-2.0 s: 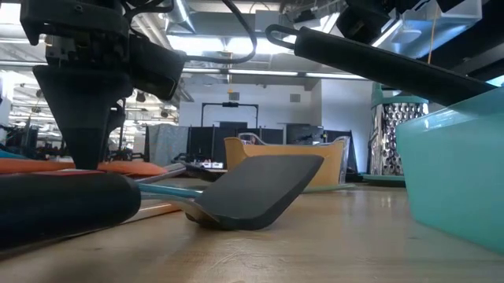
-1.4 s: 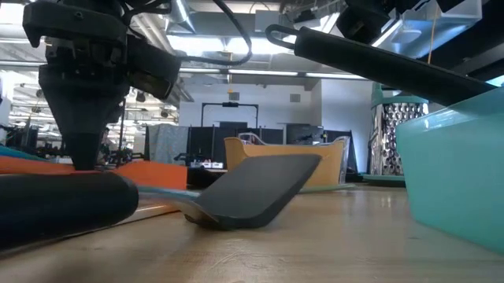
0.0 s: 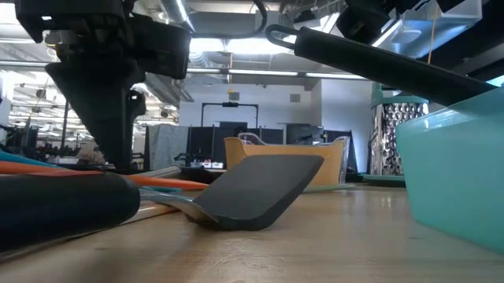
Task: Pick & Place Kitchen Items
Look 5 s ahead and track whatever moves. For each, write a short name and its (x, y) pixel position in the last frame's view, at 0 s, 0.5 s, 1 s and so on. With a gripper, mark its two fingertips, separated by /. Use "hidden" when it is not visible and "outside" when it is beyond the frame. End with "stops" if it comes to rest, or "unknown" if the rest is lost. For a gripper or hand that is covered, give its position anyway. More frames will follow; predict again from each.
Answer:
orange silicone spatula: (94, 178) (94, 178) (94, 178) (105, 142) (116, 106) (149, 38) (189, 8) (209, 13) hidden hidden hidden
robot's left gripper: (124, 167)/(116, 160) (130, 168)/(122, 162) (128, 185)/(120, 183) (126, 207)/(121, 210) (136, 170)/(136, 170) (209, 8)/(209, 6) outside outside outside outside outside

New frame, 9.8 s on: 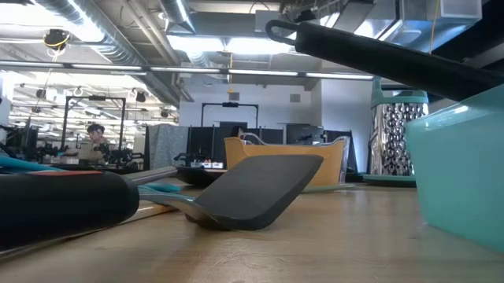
robot's left gripper: outside outside outside (208, 40)/(214, 15) (208, 38)/(214, 12) (213, 32)/(219, 9) stops
robot's right gripper: outside (497, 4)/(461, 19) (362, 3)/outside (338, 53)/(341, 41) (317, 62)/(316, 66) outside/(337, 12) (361, 64)/(347, 76) (366, 84)/(352, 92) (354, 139)/(350, 140) (344, 184)/(342, 181) (342, 194)/(340, 190)

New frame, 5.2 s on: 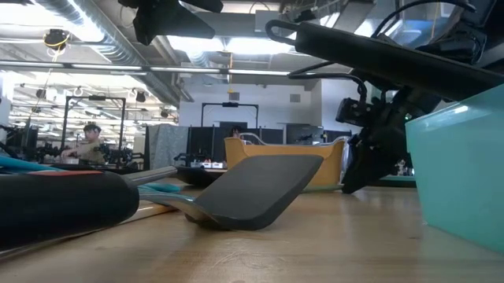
green-handled knife: (283, 189) (282, 187) (280, 186) (278, 186) (278, 186) (277, 186) (265, 186) (256, 179) (265, 162) (272, 147) (268, 131)
robot's left gripper: (213, 32)/(219, 9) (213, 32)/(219, 8) (217, 70)/(221, 55) (248, 155)/(255, 157) (246, 178)/(252, 183) (255, 204)/(259, 207) (249, 199)/(249, 199) (248, 182)/(248, 182) (266, 164)/(266, 164) (279, 149)/(279, 149) (277, 133)/(278, 133)
robot's right gripper: (345, 197)/(343, 194) (348, 201)/(347, 201) (357, 204)/(356, 204) (357, 203)/(356, 203) (356, 203)/(355, 203) (355, 202)/(354, 202) (353, 199)/(346, 198) (338, 159)/(328, 163) (323, 145)/(315, 147) (326, 164)/(318, 165) (306, 140)/(305, 141)

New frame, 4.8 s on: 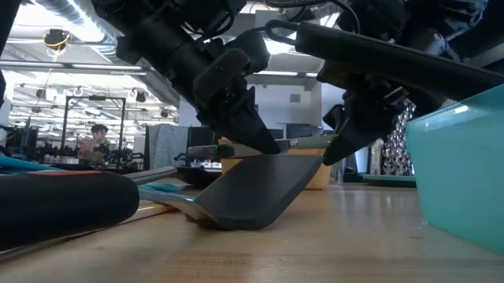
green-handled knife: (271, 147) (265, 106) (269, 90) (295, 98) (302, 144) (299, 167) (298, 173) hidden hidden hidden hidden
robot's left gripper: (276, 151)/(276, 151) (269, 46)/(271, 43) outside outside outside outside outside outside outside outside outside
robot's right gripper: (320, 159)/(319, 160) (299, 128)/(299, 128) (291, 105)/(292, 105) (303, 106)/(304, 106) (311, 147)/(312, 147) (313, 164)/(313, 164) (316, 166)/(317, 166) (315, 166)/(318, 166) (292, 119)/(295, 119) (265, 50)/(267, 55) outside

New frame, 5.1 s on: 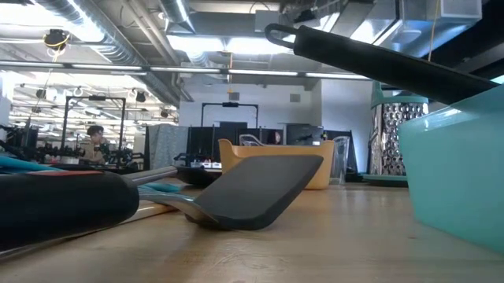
robot's left gripper: outside outside outside outside (155, 22)/(156, 19) outside outside outside outside outside outside

